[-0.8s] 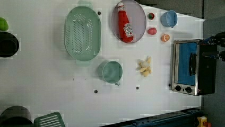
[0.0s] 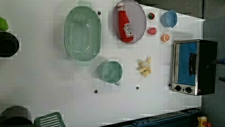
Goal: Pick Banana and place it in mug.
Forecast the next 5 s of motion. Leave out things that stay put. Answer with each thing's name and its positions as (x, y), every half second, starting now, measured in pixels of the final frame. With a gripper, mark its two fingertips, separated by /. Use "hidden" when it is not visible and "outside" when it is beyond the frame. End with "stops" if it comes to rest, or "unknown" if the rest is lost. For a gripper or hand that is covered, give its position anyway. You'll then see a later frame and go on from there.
peeled yellow toy banana: (145, 67) (145, 67) (145, 67) (144, 68) (143, 68) (159, 66) (183, 62) (172, 66) (144, 74) (127, 77) (117, 76)
black robot gripper: (212, 62)/(218, 78) (165, 69)/(174, 79) (148, 64)/(158, 72) (141, 63)/(151, 69) (140, 65)/(145, 68) (156, 63)/(159, 65) (179, 59)/(182, 62) (168, 65)/(170, 67) (139, 73)/(141, 75) (122, 75)/(124, 77) (114, 73)/(119, 76)

